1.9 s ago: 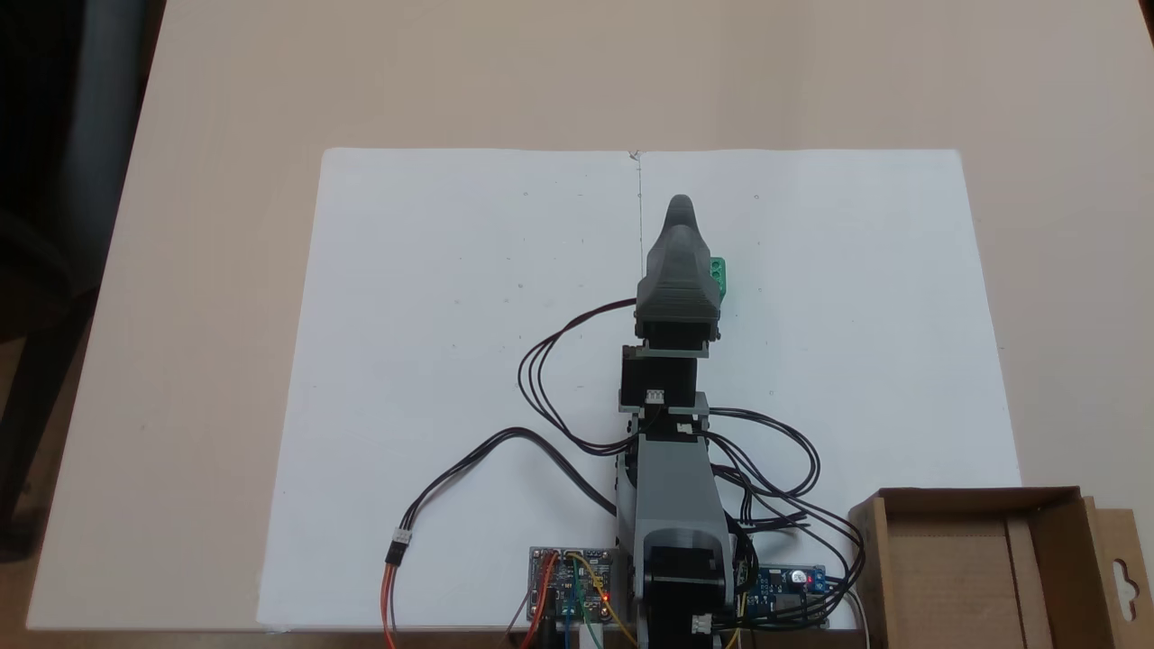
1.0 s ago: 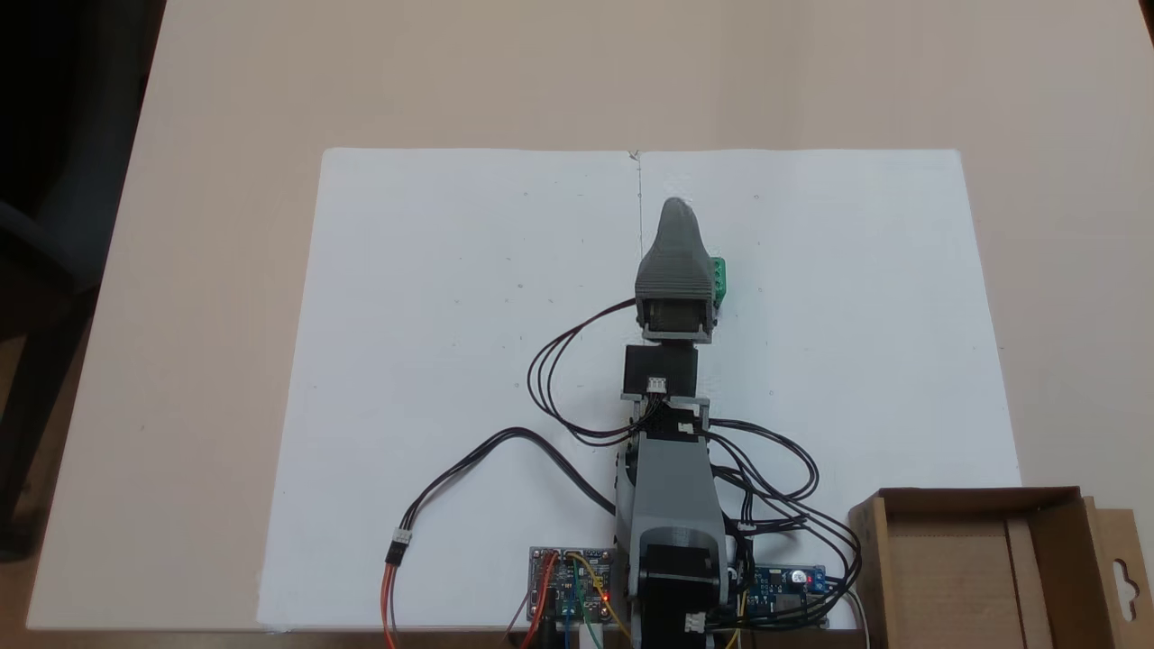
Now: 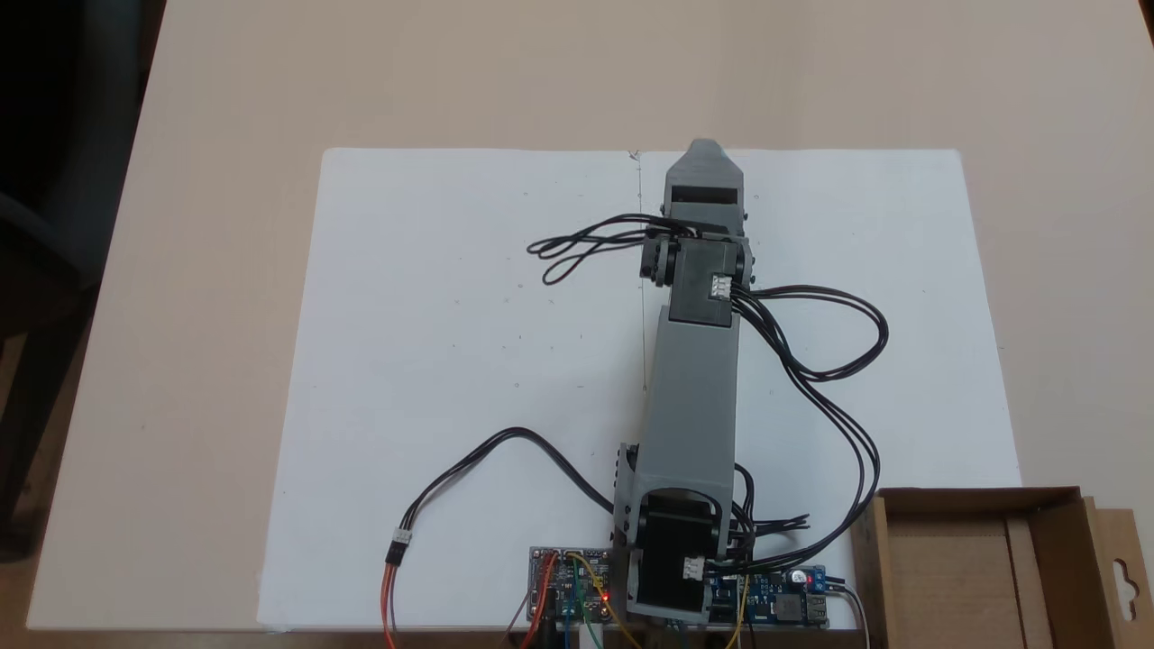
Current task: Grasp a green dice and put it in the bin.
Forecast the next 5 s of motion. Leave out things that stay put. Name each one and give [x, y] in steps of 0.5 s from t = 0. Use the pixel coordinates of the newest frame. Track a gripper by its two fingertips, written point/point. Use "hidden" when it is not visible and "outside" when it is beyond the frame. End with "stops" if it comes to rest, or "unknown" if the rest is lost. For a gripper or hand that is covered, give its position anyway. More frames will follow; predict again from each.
gripper: [713, 111]/[694, 180] [709, 267]/[688, 331] [762, 247]/[722, 304] [751, 217]/[717, 273] [754, 214]/[717, 268] [739, 206]/[707, 260] [738, 204]/[707, 256] [726, 198]/[701, 252] [727, 204]/[701, 257] [724, 213]/[698, 264] [721, 220]/[697, 270]

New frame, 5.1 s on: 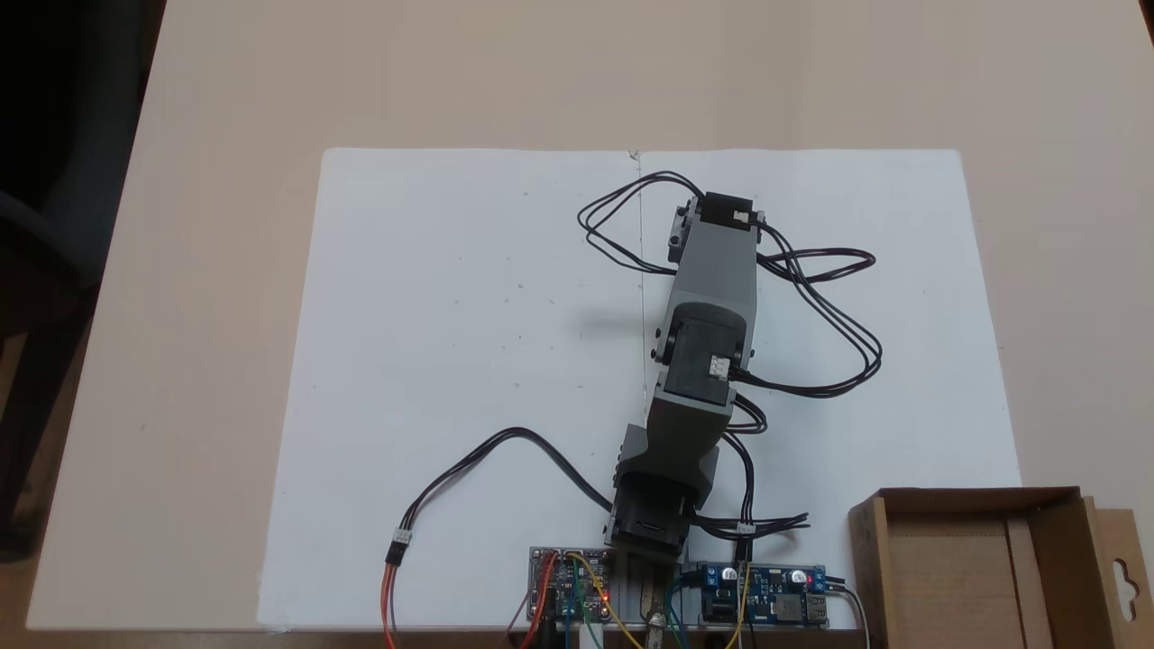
gripper: [724, 220]/[699, 270] [725, 220]/[701, 268] [712, 249]/[699, 274] [726, 209]/[715, 237] [807, 187]/[789, 217] [1024, 404]/[979, 403] [1091, 542]/[1047, 524] [1091, 584]/[1017, 548] [1125, 450]/[1033, 445] [897, 124]/[854, 192] [667, 9]/[666, 84]

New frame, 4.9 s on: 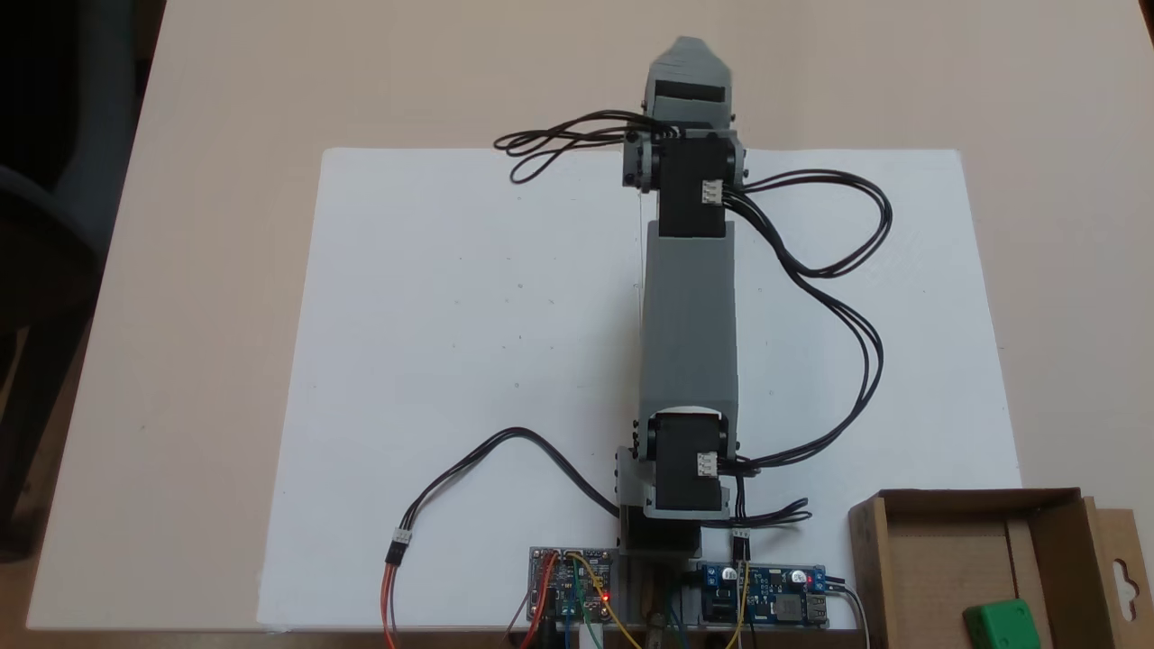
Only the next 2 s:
gripper: [674, 8]/[672, 84] [682, 61]/[677, 130] [677, 187]/[669, 241] [676, 220]/[667, 266] [663, 217]/[655, 253]

